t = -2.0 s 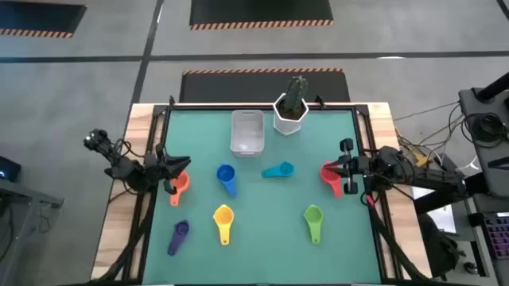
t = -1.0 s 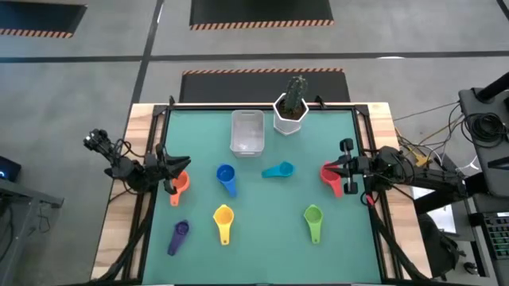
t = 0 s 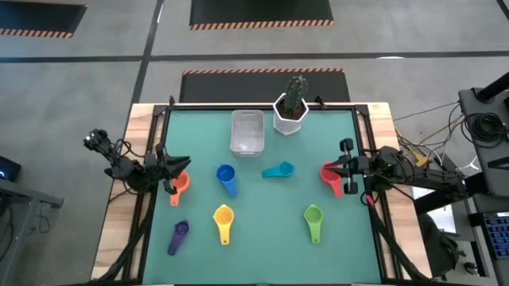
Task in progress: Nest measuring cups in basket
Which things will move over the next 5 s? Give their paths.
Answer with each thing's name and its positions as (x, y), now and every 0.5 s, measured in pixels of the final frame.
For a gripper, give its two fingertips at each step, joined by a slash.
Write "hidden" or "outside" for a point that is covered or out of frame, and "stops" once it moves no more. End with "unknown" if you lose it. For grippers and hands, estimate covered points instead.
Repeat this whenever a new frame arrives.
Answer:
robot's left gripper: (190, 158)/(191, 160) (190, 158)/(191, 160) (190, 158)/(191, 160) (189, 158)/(189, 160) (183, 161)/(182, 163) (187, 163)/(186, 165) (187, 163)/(187, 165) (196, 169)/(196, 171) (235, 176)/(236, 178) (276, 177)/(277, 179) (304, 174)/(304, 176)
robot's right gripper: (322, 169)/(322, 169) (322, 169)/(322, 168) (322, 169)/(322, 168) (322, 166)/(322, 166) (327, 154)/(327, 154) (327, 148)/(327, 148) (316, 160)/(316, 159) (319, 158)/(319, 158) (318, 148)/(318, 147) (324, 153)/(324, 152) (337, 155)/(337, 154)

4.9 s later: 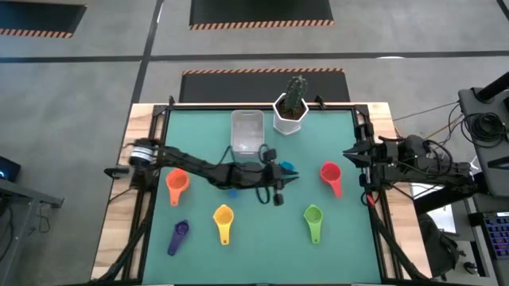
red measuring cup: (332, 178) (332, 178) (332, 178) (332, 178) (332, 178) (332, 178) (332, 178) (333, 176) (334, 174) (306, 177) (270, 181)
robot's left gripper: (299, 174)/(300, 177) (315, 174)/(316, 176) (316, 174)/(316, 176) (317, 169)/(317, 175) (326, 168)/(326, 179) (329, 173)/(328, 182) (325, 175)/(323, 182) (325, 174)/(324, 176) (325, 176)/(325, 177) (315, 189)/(315, 189) (277, 196)/(277, 196)
robot's right gripper: (335, 155)/(335, 154) (337, 156)/(337, 155) (337, 156)/(337, 155) (338, 155)/(338, 155) (338, 155)/(338, 154) (338, 155)/(337, 155) (337, 155)/(337, 154) (337, 155)/(337, 154) (339, 154)/(339, 154) (352, 153)/(352, 152) (354, 153)/(354, 152)

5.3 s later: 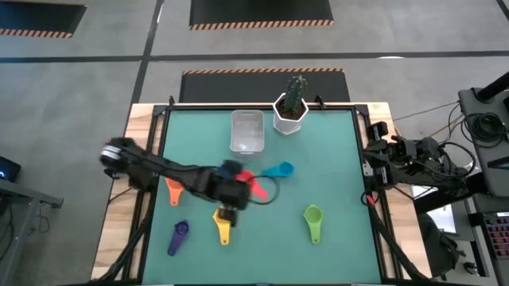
red measuring cup: (249, 184) (205, 176) (185, 175) (182, 178) (183, 179) (182, 180) (180, 182) (178, 184) stops
robot's left gripper: (240, 189)/(240, 189) (194, 184)/(194, 184) (177, 183)/(177, 183) (175, 184)/(175, 184) (175, 182)/(175, 186) (197, 169)/(197, 170) (197, 164)/(197, 164) (199, 170)/(199, 170) (197, 180)/(197, 180) (201, 174)/(201, 174) (195, 190)/(195, 190)

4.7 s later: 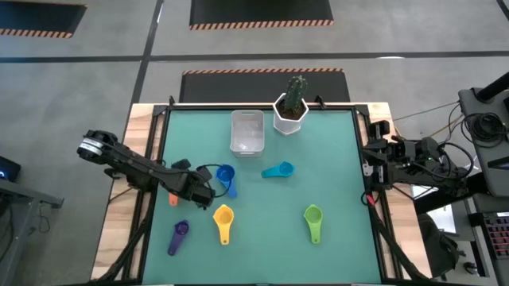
robot's left gripper: (198, 181)/(198, 181) (189, 196)/(189, 196) (188, 199)/(188, 199) (185, 197)/(185, 197) (180, 201)/(180, 201) (178, 204)/(178, 204) (196, 211)/(196, 211) (213, 216)/(213, 216) (219, 204)/(219, 204) (225, 197)/(225, 197) (231, 177)/(231, 177)

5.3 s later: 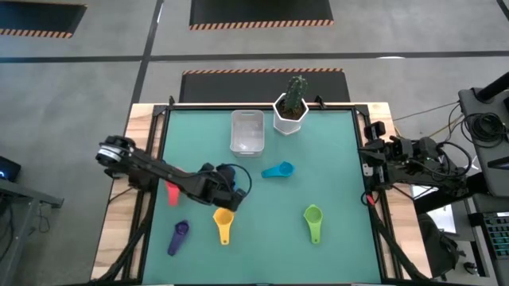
dark blue measuring cup: (227, 180) (227, 180) (227, 180) (227, 178) (227, 177) (217, 175) (188, 176) (183, 179) (179, 182) (175, 184) (174, 185)
robot's left gripper: (233, 176)/(233, 176) (233, 172)/(237, 175) (233, 173)/(240, 178) (234, 174)/(237, 176) (235, 175)/(235, 175) (228, 174)/(228, 174) (195, 175)/(195, 175) (186, 183)/(186, 183) (180, 182)/(181, 182) stops

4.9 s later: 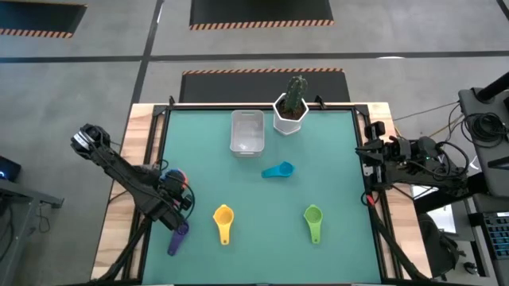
robot's left gripper: (181, 181)/(182, 182) (180, 183)/(183, 185) (170, 194)/(170, 194) (163, 194)/(163, 194) (165, 196)/(165, 196) (167, 198)/(167, 198) (169, 200)/(169, 200) (208, 211)/(208, 211) (217, 220)/(217, 220) (226, 230)/(226, 230) (229, 231)/(229, 231)

